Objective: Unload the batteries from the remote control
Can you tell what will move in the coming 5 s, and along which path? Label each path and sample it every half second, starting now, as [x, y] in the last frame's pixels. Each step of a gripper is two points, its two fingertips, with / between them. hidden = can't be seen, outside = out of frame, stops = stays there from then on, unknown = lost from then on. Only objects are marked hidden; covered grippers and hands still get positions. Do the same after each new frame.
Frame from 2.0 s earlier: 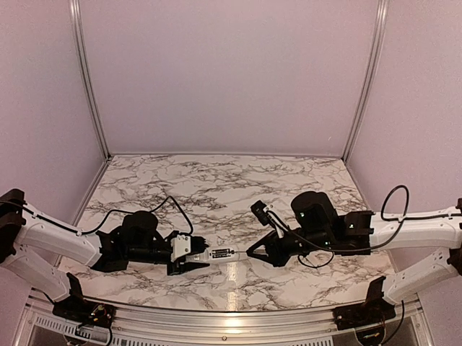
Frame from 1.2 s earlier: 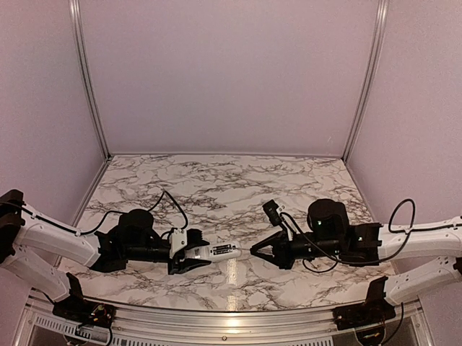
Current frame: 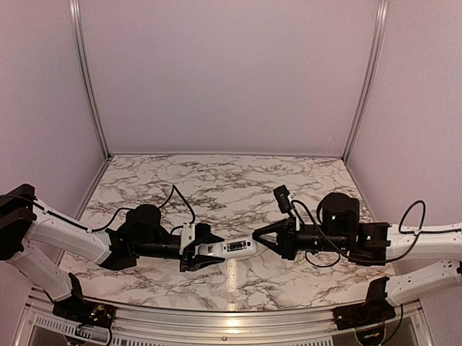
thin clear-handled screwdriver: [262, 237] [268, 234] [271, 238] [273, 240] [272, 242] [271, 243] stops
robot's right gripper: [253, 236]/[255, 235] [262, 226]/[264, 225] [264, 238]/[266, 237] [266, 240]/[268, 239] [265, 243]/[267, 241] [262, 245]/[264, 244] stops

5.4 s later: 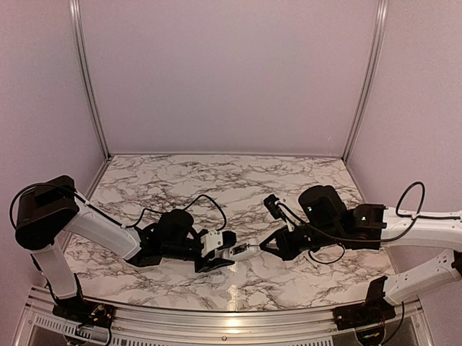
white remote control: [236, 252] [236, 250] [237, 247] [237, 246] [237, 246] [237, 246] [236, 246] [236, 246] [236, 246] [232, 244] [231, 244]
thin clear-handled screwdriver: [268, 245] [268, 242] [268, 238] [267, 238] [265, 239] [264, 240] [261, 243] [256, 247] [258, 246] [262, 238] [267, 233]
small black battery: [240, 250] [240, 248] [241, 245] [241, 244] [241, 244] [241, 244] [240, 244] [233, 253] [214, 275] stops
robot's left gripper: [231, 247]/[233, 262] [234, 244]/[236, 259] [232, 240]/[234, 255] [232, 240]/[234, 255] [232, 240]/[234, 255] [232, 241]/[234, 256] [232, 241]/[234, 256] [232, 241]/[234, 256] [231, 241]/[234, 256] [223, 240]/[227, 254] [225, 238]/[228, 252]
robot's right gripper: [260, 247]/[262, 246] [263, 244]/[265, 243] [266, 233]/[267, 232] [257, 240]/[259, 239] [257, 237]/[259, 235] [259, 237]/[261, 236] [254, 242]/[256, 241] [248, 249]/[250, 248] [251, 247]/[253, 245] [257, 238]/[259, 236] [259, 233]/[261, 231]

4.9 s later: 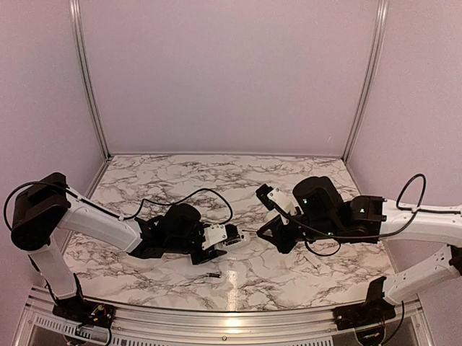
white remote control: [229, 243] [236, 247] [240, 249] [240, 248] [240, 249] [240, 249] [240, 249] [233, 251] [228, 247] [225, 241] [223, 248]
thin clear-handled screwdriver: [266, 233] [273, 232] [283, 229] [290, 221] [291, 220] [291, 220] [292, 221] [295, 217] [291, 215] [281, 215] [269, 223]
small black battery: [233, 240] [242, 243] [247, 246] [247, 245] [248, 246] [248, 246] [248, 246] [240, 248] [235, 244] [232, 239] [231, 246]
robot's left gripper: [222, 238]/[225, 253] [231, 242]/[234, 256] [231, 234]/[239, 260] [220, 197]/[239, 222] [229, 229]/[233, 256] [225, 240]/[226, 260] [228, 244]/[229, 260] [224, 246]/[225, 260] [212, 240]/[214, 254] [213, 235]/[215, 250] [208, 245]/[208, 261]
robot's right gripper: [258, 234]/[260, 232] [266, 237]/[268, 235] [277, 229]/[279, 227] [285, 220]/[287, 219] [287, 218]/[289, 217] [287, 220]/[289, 219] [287, 220]/[289, 219] [291, 215]/[293, 214] [285, 216]/[288, 214] [275, 213]/[278, 211] [259, 229]/[261, 227]

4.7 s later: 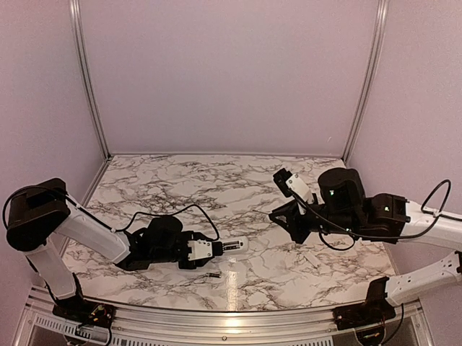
white remote control: [223, 247] [224, 249] [224, 250] [224, 250] [224, 251] [224, 253] [225, 256] [226, 260] [224, 264] [224, 259] [224, 258]
thin clear-handled screwdriver: [276, 216] [264, 228] [252, 239] [251, 242] [249, 241] [249, 244] [249, 247] [247, 252] [245, 257] [243, 264] [243, 265]
small black battery: [231, 245] [231, 247] [231, 249] [231, 249] [231, 251] [230, 254] [230, 257] [232, 262] [231, 270] [232, 285] [232, 288]
robot's left gripper: [211, 241]/[213, 256] [209, 245]/[210, 261] [213, 242]/[215, 258] [212, 241]/[214, 257] [212, 244]/[213, 260] [212, 246]/[213, 261] [212, 248]/[213, 263] [213, 252]/[213, 267] [212, 255]/[211, 270] [212, 250]/[212, 266] [212, 250]/[212, 265]
robot's right gripper: [270, 217]/[272, 214] [253, 236]/[255, 233] [244, 241]/[245, 239] [247, 247]/[248, 245] [243, 246]/[244, 243] [243, 249]/[244, 246] [244, 251]/[245, 248] [242, 257]/[244, 254] [240, 262]/[242, 259] [239, 270]/[240, 268] [239, 271]/[240, 268]

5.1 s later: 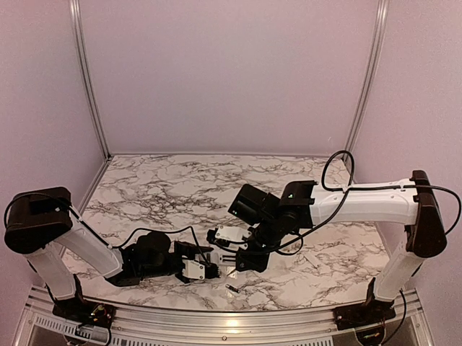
white remote control: [224, 257] [224, 257] [224, 257] [224, 257] [224, 257] [223, 251] [221, 224] [214, 207] [210, 206] [209, 203] [208, 198]
thin clear-handled screwdriver: [243, 265] [243, 264] [251, 243] [270, 213] hidden hidden hidden hidden hidden hidden hidden
robot's left gripper: [212, 249]/[212, 265] [212, 249]/[212, 264] [211, 249]/[212, 264] [212, 249]/[212, 264] [212, 249]/[212, 264] [211, 246]/[212, 261] [207, 221]/[214, 236] [199, 211]/[210, 223] [195, 210]/[207, 221] [194, 208]/[207, 218] [194, 204]/[207, 213]
robot's right gripper: [238, 270]/[239, 268] [238, 268]/[239, 265] [245, 246]/[246, 244] [268, 211]/[271, 209] [285, 202]/[288, 201] [272, 196]/[274, 196] [250, 192]/[253, 192] [241, 194]/[244, 195] [237, 201]/[243, 201] [243, 201]/[247, 201] [242, 202]/[249, 202]

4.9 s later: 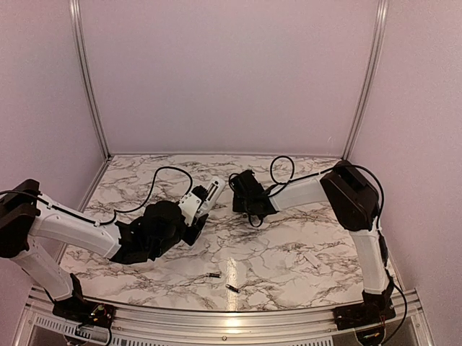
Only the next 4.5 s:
white remote control: [208, 200] [209, 187] hidden hidden hidden [224, 204] stops
robot's left gripper: [193, 206]/[206, 215] [200, 195]/[213, 198] [208, 202]/[221, 201] [211, 212]/[224, 211] [212, 210]/[231, 209] [204, 195]/[231, 196] [129, 162]/[161, 159] [71, 188]/[99, 179] [72, 193]/[98, 185] [79, 184]/[103, 177]
robot's right gripper: [242, 202]/[248, 202] [242, 183]/[260, 184] [258, 190]/[285, 191] [269, 190]/[296, 192] [268, 193]/[295, 194] [269, 190]/[297, 190] [278, 179]/[307, 180] [319, 170]/[347, 175] [341, 194]/[368, 198] [342, 204]/[367, 205]

